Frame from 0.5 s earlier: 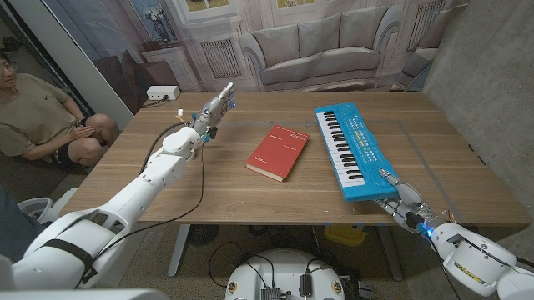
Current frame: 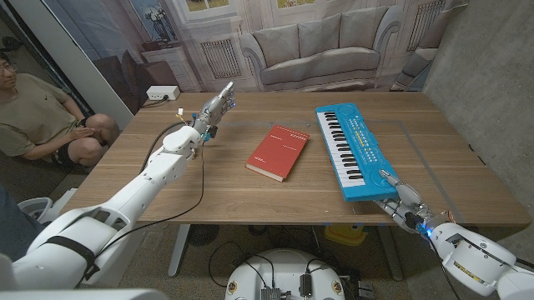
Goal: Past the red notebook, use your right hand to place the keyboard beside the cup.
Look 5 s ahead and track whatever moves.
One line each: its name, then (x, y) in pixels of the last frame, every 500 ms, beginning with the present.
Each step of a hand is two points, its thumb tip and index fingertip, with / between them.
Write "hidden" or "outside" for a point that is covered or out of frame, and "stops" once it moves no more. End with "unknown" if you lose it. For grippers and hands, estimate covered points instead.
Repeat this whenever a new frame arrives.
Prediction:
right robot hand: (380, 171)/(360, 187) (383, 170)/(362, 186) (386, 169)/(364, 185) (388, 168)/(365, 185) (386, 168)/(364, 185) (385, 168)/(363, 185) (385, 168)/(362, 185) (385, 168)/(362, 185) (386, 168)/(362, 186) (388, 168)/(362, 186) (392, 169)/(364, 187)

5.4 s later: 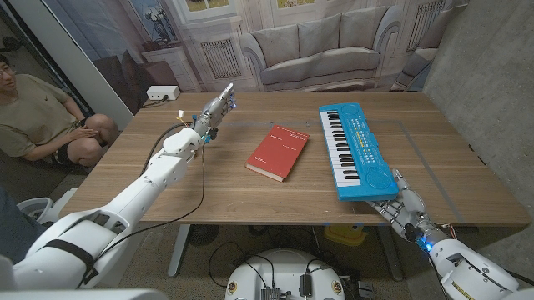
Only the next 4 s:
left robot hand: (232, 83)/(234, 101) (231, 83)/(233, 101) (230, 83)/(232, 100) (229, 83)/(231, 100) (229, 83)/(231, 100) (228, 83)/(229, 100) (226, 81)/(228, 99) (224, 80)/(226, 97) (222, 77)/(224, 94)
right robot hand: (395, 170)/(368, 188) (401, 169)/(378, 187) (410, 166)/(390, 183) (418, 163)/(400, 178) (425, 156)/(408, 171) (428, 145)/(413, 159) (424, 132)/(413, 144) (416, 121)/(410, 130) (409, 116)/(403, 126)
seated person's hand: (90, 127)/(99, 131) (90, 127)/(99, 131) (90, 127)/(99, 131) (88, 127)/(97, 129) (88, 125)/(96, 128) (99, 130)/(109, 133) (105, 135)/(116, 137) (106, 137)/(117, 139) (106, 139)/(116, 142)

